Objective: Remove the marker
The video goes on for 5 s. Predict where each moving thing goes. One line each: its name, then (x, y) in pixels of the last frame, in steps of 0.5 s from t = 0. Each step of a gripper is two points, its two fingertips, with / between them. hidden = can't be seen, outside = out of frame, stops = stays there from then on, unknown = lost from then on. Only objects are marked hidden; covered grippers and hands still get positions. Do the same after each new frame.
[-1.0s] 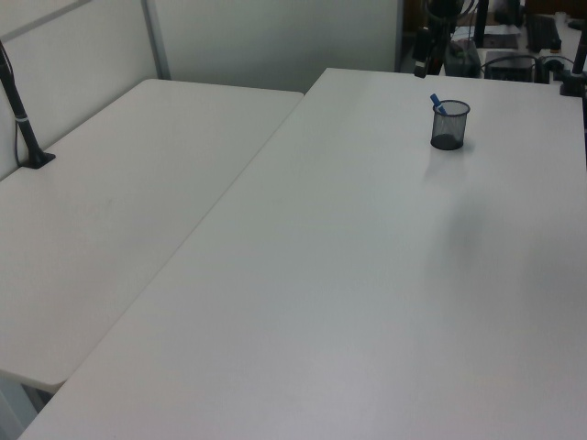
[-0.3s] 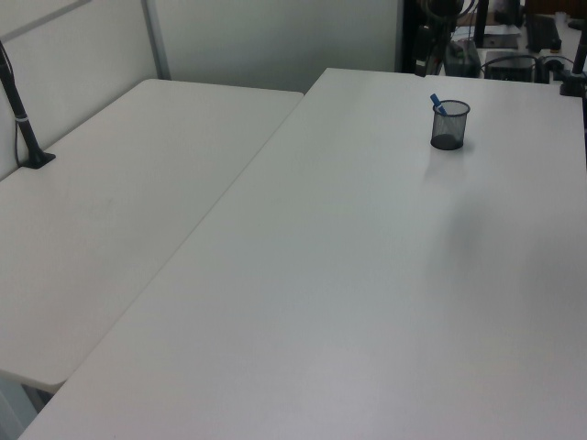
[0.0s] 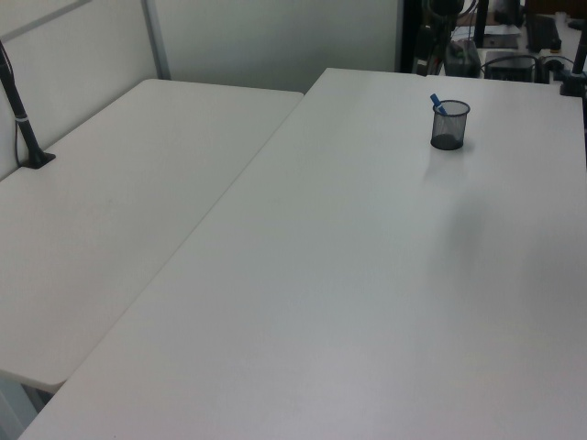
blue and white marker: (446, 119) (446, 119) (446, 119) (446, 119) (446, 119) (447, 119) (447, 97) (466, 67) (459, 104) (436, 155) (429, 175)
gripper: (437, 56)/(421, 74) (456, 40)/(453, 60) (459, 39)/(446, 59) (445, 76)/(431, 96) (438, 92)/(427, 109) (430, 98)/(427, 102) (430, 76)/(427, 79) (444, 38)/(441, 41) (432, 85)/(431, 88) (405, 149)/(404, 153) (399, 166)/(397, 170)

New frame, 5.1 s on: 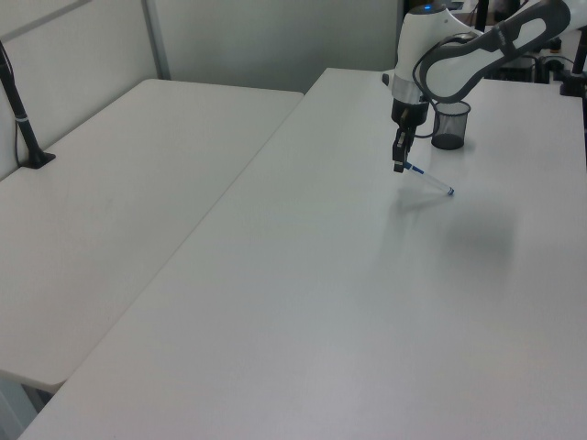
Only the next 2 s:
blue and white marker: (428, 179) (423, 189) stops
gripper: (400, 166)/(397, 171) (402, 149)/(392, 167) (422, 97)/(409, 113) (457, 54)/(437, 68) (459, 49)/(440, 63)

